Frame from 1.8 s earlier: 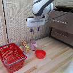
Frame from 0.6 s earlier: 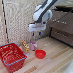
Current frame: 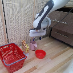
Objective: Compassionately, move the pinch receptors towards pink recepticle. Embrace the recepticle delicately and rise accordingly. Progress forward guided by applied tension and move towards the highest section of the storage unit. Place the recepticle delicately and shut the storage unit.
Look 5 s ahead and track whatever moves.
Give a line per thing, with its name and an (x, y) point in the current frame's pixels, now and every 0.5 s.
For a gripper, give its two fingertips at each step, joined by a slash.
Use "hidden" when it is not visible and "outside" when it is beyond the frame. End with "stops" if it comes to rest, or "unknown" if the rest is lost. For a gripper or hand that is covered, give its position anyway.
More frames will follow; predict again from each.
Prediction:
pink mug: (33, 45) (33, 45) (33, 45) (33, 45) (34, 42) (35, 36) (37, 31) (39, 23) (40, 16) (41, 7) (43, 0)
gripper: (40, 39)/(34, 40) (41, 43)/(35, 44) (40, 45)/(34, 46) (38, 45)/(35, 46) (36, 45)/(36, 45) (37, 38)/(36, 38) (39, 31)/(39, 31) (42, 24)/(42, 24) (44, 16)/(44, 16) (45, 8)/(44, 8) outside

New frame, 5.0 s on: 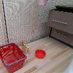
pink mug: (43, 0) (48, 0) (56, 0) (62, 2) (63, 5) hidden hidden hidden hidden hidden hidden
gripper: outside outside outside outside (69, 5)/(69, 5) (68, 6)/(64, 7) (67, 4)/(59, 6) (66, 1)/(58, 3) outside/(58, 1) outside outside/(58, 3)

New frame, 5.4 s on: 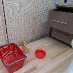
brown fabric drawer with metal handle: (62, 21) (62, 21) (62, 21) (62, 21) (62, 21) (62, 21) (62, 21) (61, 20) (62, 20) (64, 19) (66, 18)
gripper: (66, 1)/(58, 7) (68, 2)/(60, 9) (66, 6)/(59, 13) (63, 9)/(58, 16) (62, 13)/(57, 20) (60, 16)/(57, 23) (61, 18)/(58, 25) (62, 19)/(59, 25) (62, 21)/(61, 22) (65, 19)/(65, 20) (69, 18)/(69, 19)

